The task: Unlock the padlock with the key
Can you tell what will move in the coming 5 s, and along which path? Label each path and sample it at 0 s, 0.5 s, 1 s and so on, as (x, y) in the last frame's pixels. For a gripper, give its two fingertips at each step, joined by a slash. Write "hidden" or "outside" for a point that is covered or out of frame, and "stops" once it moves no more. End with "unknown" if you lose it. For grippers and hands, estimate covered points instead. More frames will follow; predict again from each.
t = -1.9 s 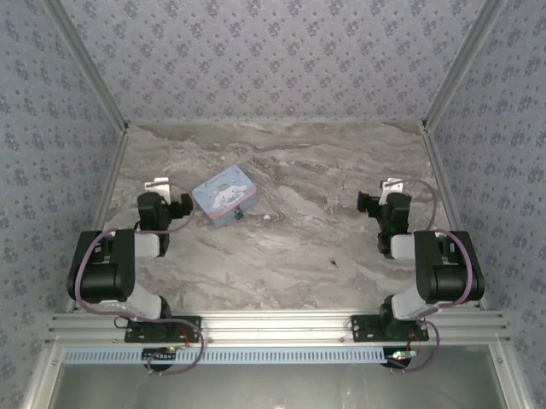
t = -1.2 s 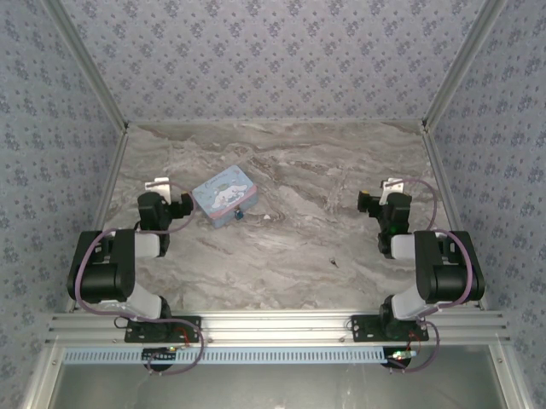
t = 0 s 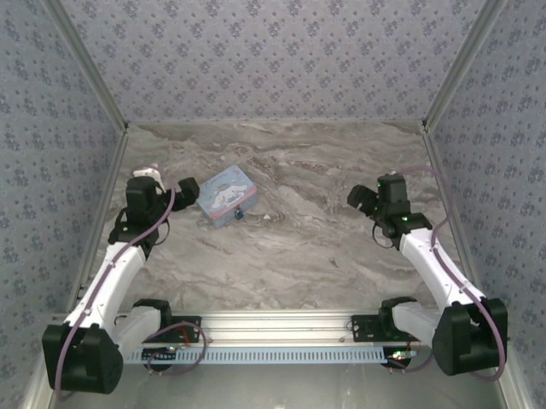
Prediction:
robot's left gripper: (165, 192)/(191, 182) (212, 216)/(237, 211) (216, 216)/(241, 212) (216, 216)/(241, 212) (216, 216)/(241, 212) (216, 216)/(241, 212) (216, 216)/(241, 212) (216, 216)/(241, 212) (216, 216)/(241, 213) (225, 202)/(248, 204) (265, 207)/(279, 215)
robot's right gripper: (356, 195)/(380, 208) (328, 230)/(344, 238) (327, 251)/(339, 253) (330, 258)/(337, 258) (336, 258)/(336, 258) (328, 256)/(337, 257) (329, 262)/(340, 263) (329, 262)/(336, 263) (331, 262)/(331, 262) (323, 242)/(324, 242) (314, 206)/(314, 207)

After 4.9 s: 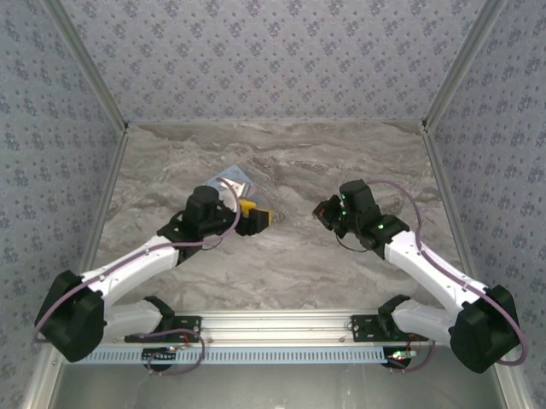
robot's left gripper: (256, 206)/(271, 213) (295, 211)/(305, 219) (306, 206)/(313, 211) (312, 206)/(312, 206) (304, 212)/(304, 212) (290, 218)/(290, 218) (280, 217)/(280, 217) (280, 217)/(280, 217) (280, 217)/(280, 217) (279, 215)/(279, 217) (261, 188)/(270, 204)
robot's right gripper: (315, 211)/(316, 212) (314, 196)/(314, 196) (315, 194)/(315, 194) (311, 197)/(311, 197) (319, 193)/(323, 201) (319, 209)/(331, 203) (302, 227)/(309, 211) (290, 223)/(294, 211) (284, 217)/(287, 211) (286, 213)/(286, 212) (301, 203)/(301, 203)

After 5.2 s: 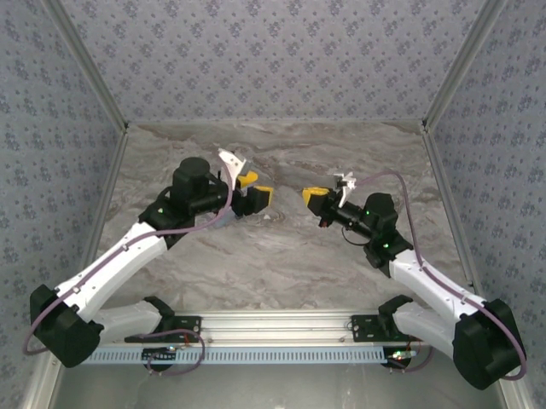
small metal key: (301, 193) (299, 176) (288, 173) (288, 173) (289, 175) (290, 180) (292, 184) (295, 187) (301, 193) (308, 198) (312, 197)
robot's left gripper: (257, 177)/(272, 190) (271, 164)/(280, 162) (285, 169)/(290, 167) (288, 167)/(288, 167) (286, 166)/(286, 166) (287, 176)/(287, 176) (288, 177)/(288, 177) (271, 165)/(283, 170) (239, 169)/(259, 169) (244, 180)/(264, 182) (250, 189)/(269, 192)
robot's right gripper: (304, 192)/(304, 192) (302, 179)/(302, 179) (290, 174)/(290, 174) (289, 175)/(289, 175) (295, 181)/(299, 178) (288, 186)/(290, 181) (288, 184)/(288, 183) (293, 187)/(293, 187) (306, 199)/(306, 199) (312, 201)/(312, 201) (316, 200)/(316, 200)

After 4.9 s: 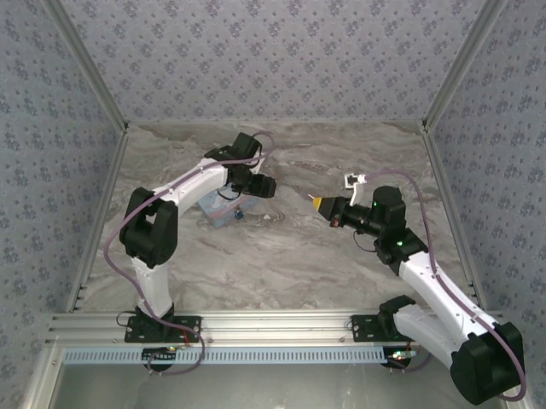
light blue tin box: (227, 198) (231, 197) (247, 197) (265, 203) (267, 204) (270, 204) stops
small blue padlock: (239, 214) (240, 214) (247, 217) (257, 223) hidden hidden hidden hidden hidden hidden hidden
small metal key: (311, 197) (317, 196) (330, 196) (343, 200) (329, 210) (316, 220) (312, 224) (311, 227) stops
robot's left gripper: (250, 189)/(270, 192) (252, 191)/(271, 194) (266, 200)/(285, 205) (285, 217)/(305, 223) (294, 212)/(313, 219) (261, 206)/(281, 213) (246, 231)/(264, 237) (254, 232)/(270, 238) (255, 226)/(270, 232) (259, 226)/(270, 231) (261, 226)/(271, 230)
robot's right gripper: (315, 200)/(315, 200) (319, 200)/(319, 200) (333, 200)/(334, 200) (351, 202)/(351, 202) (350, 204)/(350, 204) (321, 221)/(321, 222) (311, 235)/(312, 235) stops

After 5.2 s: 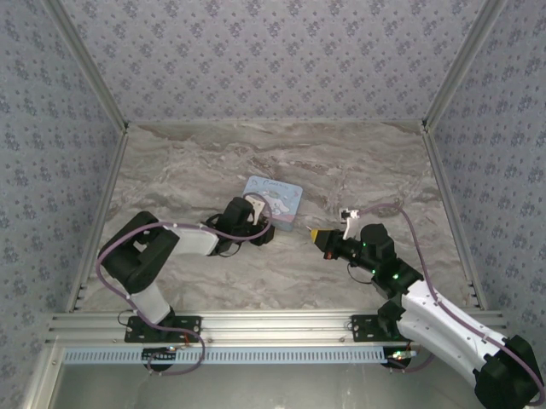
small metal key: (310, 229) (310, 229) (310, 229) (305, 233) (300, 237) (297, 237) (295, 231) (291, 226) (289, 225) stops
robot's left gripper: (262, 226)/(272, 230) (266, 225)/(274, 228) (267, 225)/(273, 226) (273, 226)/(278, 226) (278, 227)/(283, 226) (280, 224)/(285, 222) stops
robot's right gripper: (312, 232)/(313, 232) (312, 232)/(313, 232) (313, 233)/(313, 233) (309, 241)/(309, 241) (303, 241)/(303, 240) (298, 242)/(298, 241) (297, 233)/(297, 233) (292, 227)/(293, 227) stops

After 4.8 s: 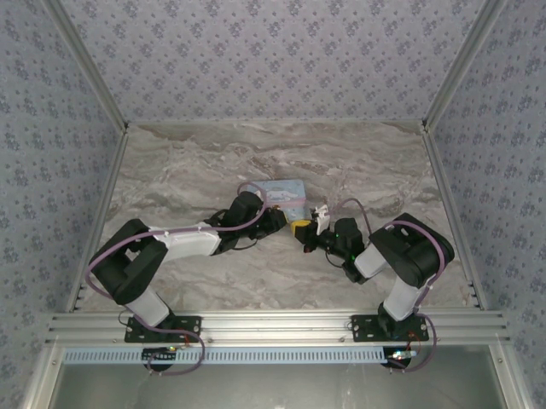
light blue tin box: (276, 201) (276, 200) (276, 200) (275, 198) (274, 196) (273, 198) (271, 201) (269, 207) stops
small metal key: (289, 222) (288, 222) (288, 221) (286, 217) (285, 213) (287, 214) hidden (274, 235) stops
robot's left gripper: (282, 222)/(286, 220) (281, 221)/(286, 218) (281, 220)/(285, 218) (279, 218)/(284, 215) (281, 215)/(285, 212) (279, 219)/(288, 213) (266, 222)/(279, 215) (253, 232)/(264, 224) (262, 232)/(269, 226) (265, 235)/(271, 230) (270, 233)/(272, 230)
robot's right gripper: (292, 224)/(292, 224) (291, 223)/(291, 223) (290, 222)/(290, 222) (288, 219)/(288, 219) (285, 216)/(286, 215) (284, 218)/(284, 217) (282, 225)/(282, 225) (276, 233)/(277, 233) (275, 239)/(276, 240) stops

